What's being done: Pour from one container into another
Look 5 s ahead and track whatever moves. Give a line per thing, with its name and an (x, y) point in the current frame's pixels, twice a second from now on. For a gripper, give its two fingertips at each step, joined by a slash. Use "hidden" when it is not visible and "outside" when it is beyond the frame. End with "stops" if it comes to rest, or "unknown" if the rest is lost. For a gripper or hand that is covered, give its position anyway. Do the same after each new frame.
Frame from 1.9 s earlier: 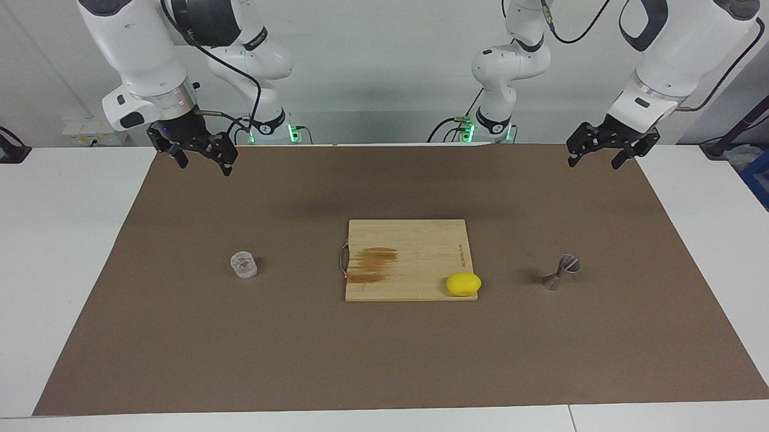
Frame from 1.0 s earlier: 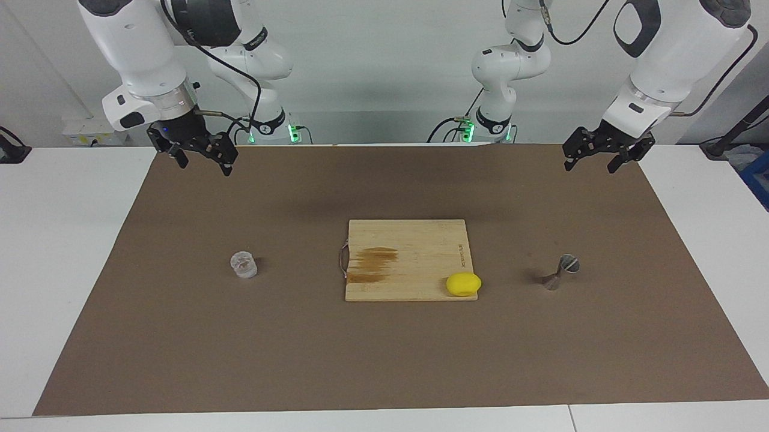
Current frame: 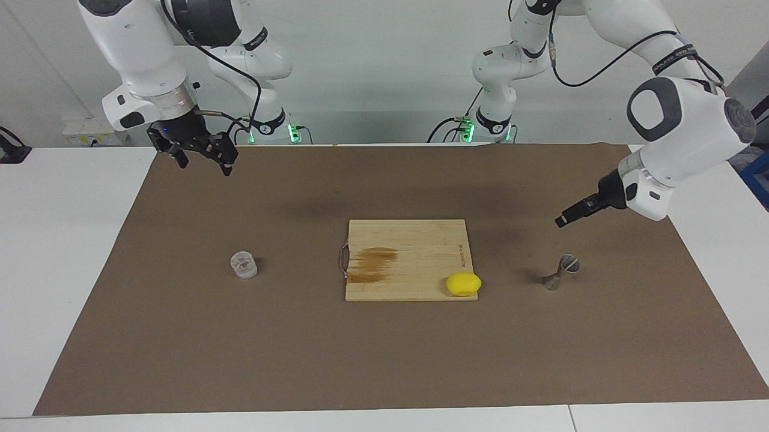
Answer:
metal jigger: (561, 272) (561, 272) (561, 272) (561, 272) (561, 272) (561, 272) (561, 272) (561, 271) (542, 263) (470, 260) (395, 260)
robot's left gripper: (561, 224)/(584, 213) (592, 245)/(584, 218) (603, 270)/(580, 240) (590, 276)/(566, 247) (585, 281)/(560, 251) (581, 281)/(558, 253) (576, 278)/(560, 259) (577, 274)/(563, 258) (555, 264)/(542, 245) (445, 260)/(435, 240) (385, 264)/(374, 248)
robot's right gripper: (186, 165)/(227, 172) (186, 165)/(227, 172) (187, 165)/(227, 172) (188, 165)/(229, 172) (188, 165)/(229, 172) (188, 165)/(229, 172) (188, 164)/(229, 171) (188, 164)/(229, 171) (187, 165)/(228, 172) (181, 166)/(216, 180) (184, 181)/(205, 203)

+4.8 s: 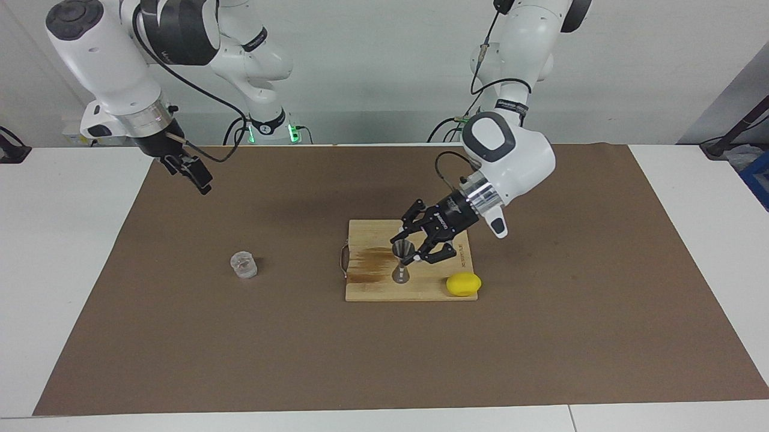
metal jigger: (401, 260) (389, 260) (376, 260) stops
small clear glass: (244, 264) (244, 264) (244, 264) (244, 264) (244, 264) (244, 264) (244, 264) (244, 264) (244, 264) (247, 263) (274, 262)
robot's left gripper: (406, 263)/(396, 245) (371, 264)/(361, 249) (366, 264)/(356, 248) (367, 264)/(358, 248) (379, 270)/(363, 243) (395, 269)/(385, 239) (429, 262)/(428, 232) (508, 270)/(509, 243) (587, 263)/(590, 237) (575, 226)/(605, 214) (558, 182)/(597, 177)
robot's right gripper: (177, 172)/(206, 190) (189, 193)/(202, 218) (191, 225)/(193, 255) (208, 248)/(203, 279) (223, 257)/(219, 288) (236, 255)/(232, 284) (242, 254)/(239, 283) (248, 255)/(246, 282) (248, 261)/(246, 276) (251, 259)/(248, 276) (276, 261)/(273, 278)

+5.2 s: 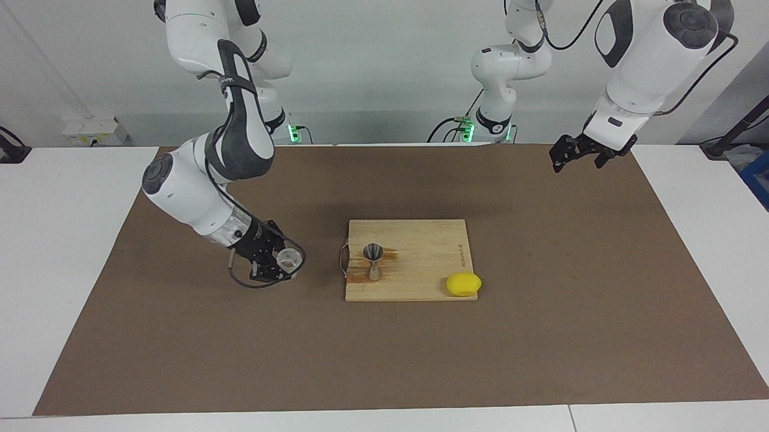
small clear glass: (288, 260) (315, 256) (333, 253) (346, 249) (349, 249) stops
robot's left gripper: (558, 170)/(597, 165) (565, 151)/(604, 147) (565, 157)/(604, 153) (564, 161)/(602, 158) stops
robot's right gripper: (290, 259)/(287, 277) (313, 255)/(311, 273) (333, 250)/(333, 268) (341, 249)/(342, 265) (345, 247)/(348, 263) stops

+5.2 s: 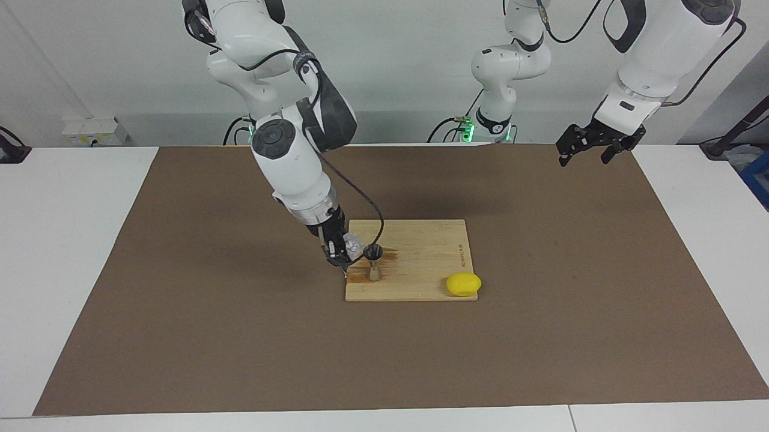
small clear glass: (351, 246) (309, 257) (270, 259) (251, 256) (246, 254) stops
robot's right gripper: (346, 245)/(347, 263) (308, 257)/(307, 275) (274, 256)/(274, 272) (255, 252)/(255, 267) (250, 250)/(250, 266) (234, 242)/(233, 269) (221, 223)/(235, 243) (246, 217)/(274, 229) (237, 200)/(272, 205) (206, 185)/(246, 189) (191, 174)/(232, 180)

